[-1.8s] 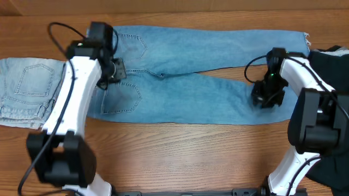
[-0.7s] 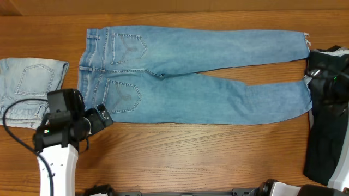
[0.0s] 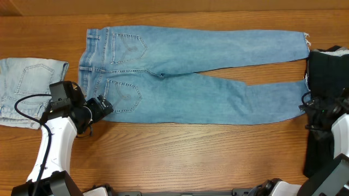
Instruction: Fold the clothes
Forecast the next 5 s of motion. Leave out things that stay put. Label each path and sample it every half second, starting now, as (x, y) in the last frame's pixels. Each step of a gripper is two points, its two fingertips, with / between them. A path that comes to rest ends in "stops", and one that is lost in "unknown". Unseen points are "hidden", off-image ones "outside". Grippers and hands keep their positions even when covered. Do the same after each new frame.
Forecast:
blue jeans: (184, 75) (184, 75) (184, 75) (185, 76) (185, 76) (185, 76) (185, 75) (185, 74) (185, 73) (184, 73) (182, 64)
robot's left gripper: (91, 121)/(110, 106) (90, 120)/(110, 105) (90, 120)/(110, 105) (90, 120)/(110, 105) (90, 120)/(110, 105) (90, 120)/(110, 105) (81, 129)/(99, 111) (85, 108)/(86, 106) (73, 108)/(73, 108) (61, 106)/(61, 105) (57, 80)/(58, 80)
robot's right gripper: (302, 108)/(313, 127) (302, 108)/(313, 123) (298, 100)/(308, 113) (317, 106)/(338, 122) (307, 103)/(318, 126) (289, 99)/(297, 117) (287, 108)/(287, 108) (287, 107)/(287, 107) (299, 100)/(299, 100) (317, 80)/(317, 80) (299, 62)/(299, 62)

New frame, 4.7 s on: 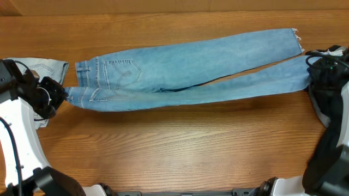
blue jeans: (184, 72) (180, 64) (175, 63) (172, 60) (173, 59) stops
robot's left gripper: (65, 96)/(65, 96) (63, 71)/(63, 70) (65, 61)/(65, 60) (58, 56)/(73, 41) (91, 37)/(113, 31) (102, 47)/(118, 44) (110, 46)/(110, 46) (109, 44)/(110, 44) (103, 45)/(106, 44) stops
robot's right gripper: (313, 73)/(313, 73) (296, 56)/(297, 56) (290, 51)/(290, 51) (285, 33)/(294, 47) (277, 31)/(294, 47) (283, 34)/(306, 47) (266, 50)/(266, 50) (258, 38)/(259, 38) (278, 34)/(282, 36) (275, 34)/(275, 34) (283, 27)/(294, 34)

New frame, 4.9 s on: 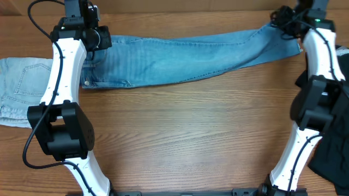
blue jeans: (175, 59) (176, 58) (176, 58) (176, 58) (180, 57) (187, 56) (184, 58) (177, 61) (177, 67) stops
robot's left gripper: (102, 42)/(105, 41) (111, 54)/(111, 54) (114, 64)/(114, 64) (113, 64)/(113, 64) (113, 64)/(113, 64) (119, 54)/(119, 54) (119, 77)/(119, 77) (106, 73)/(106, 73) (110, 64)/(112, 64) (106, 70)/(118, 66) (105, 69)/(119, 65)
robot's right gripper: (273, 17)/(281, 23) (293, 24)/(314, 26) (284, 31)/(301, 29) (272, 39)/(291, 37) (295, 45)/(295, 45) (304, 30)/(327, 37) (283, 35)/(283, 35) (274, 59)/(275, 59) (272, 58)/(277, 59) (202, 53)/(206, 41) (203, 62)/(205, 54)

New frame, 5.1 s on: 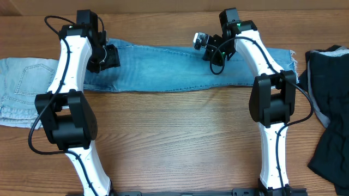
blue jeans: (177, 67) (174, 66) (171, 65) (168, 65) (171, 65) (173, 64) (174, 64) (174, 64) (174, 64) (174, 64) (177, 63)
robot's left gripper: (105, 69)/(119, 65) (105, 69)/(119, 65) (101, 49)/(116, 46) (138, 63)/(143, 64) (122, 67)/(125, 67) (106, 47)/(111, 47) (81, 56)/(85, 55) (93, 38)/(101, 37) (99, 46)/(108, 44) stops
robot's right gripper: (204, 60)/(204, 58) (204, 45)/(204, 45) (196, 43)/(208, 28) (235, 56)/(237, 56) (255, 65)/(257, 65) (269, 65)/(273, 65) (270, 67)/(274, 68) (280, 51)/(296, 53) (283, 57)/(301, 57) (279, 61)/(284, 61) (317, 62)/(317, 62)

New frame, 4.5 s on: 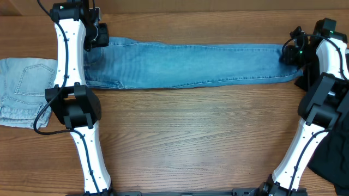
blue jeans: (174, 64) (177, 63) (180, 62) (178, 61) (171, 61) (170, 61) (170, 61) (170, 61) (185, 62) (215, 64) (208, 63)
robot's left gripper: (99, 45)/(108, 44) (100, 44)/(105, 44) (100, 37)/(106, 36) (97, 41)/(105, 40) (94, 43)/(102, 41) (120, 36)/(121, 35) (168, 60)/(170, 60) (171, 52)/(177, 52) (171, 61)/(178, 62) (174, 26)/(181, 26) (219, 61)/(219, 61)
robot's right gripper: (279, 61)/(284, 61) (317, 62)/(317, 62) (276, 42)/(276, 42) (208, 33)/(208, 33) (168, 50)/(177, 50) (207, 49)/(220, 52) (219, 70)/(227, 71) (243, 53)/(258, 56) (228, 69)/(233, 70) (280, 71)/(281, 71) (259, 61)/(259, 61)

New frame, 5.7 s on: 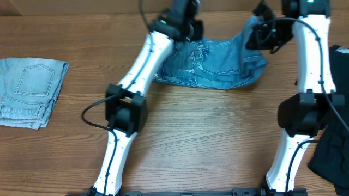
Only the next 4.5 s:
blue jeans: (203, 59) (187, 59) (172, 59) (163, 59) (163, 59) (163, 59) (163, 58) (161, 58) (159, 58) (151, 58)
robot's left gripper: (201, 34)/(203, 34) (124, 28)/(127, 27) (118, 32)/(120, 32) (117, 33)/(120, 32) (130, 36)/(140, 34) (143, 51)/(155, 51) (144, 46)/(147, 47) (136, 46)/(140, 46) (145, 48)/(146, 48) (128, 45)/(128, 45)
robot's right gripper: (248, 47)/(248, 47) (185, 43)/(186, 42) (165, 45)/(165, 44) (147, 63)/(151, 61) (164, 51)/(181, 44) (210, 45)/(231, 43) (211, 46)/(232, 43) (214, 48)/(232, 46) (214, 48)/(232, 46) (221, 48)/(225, 47)

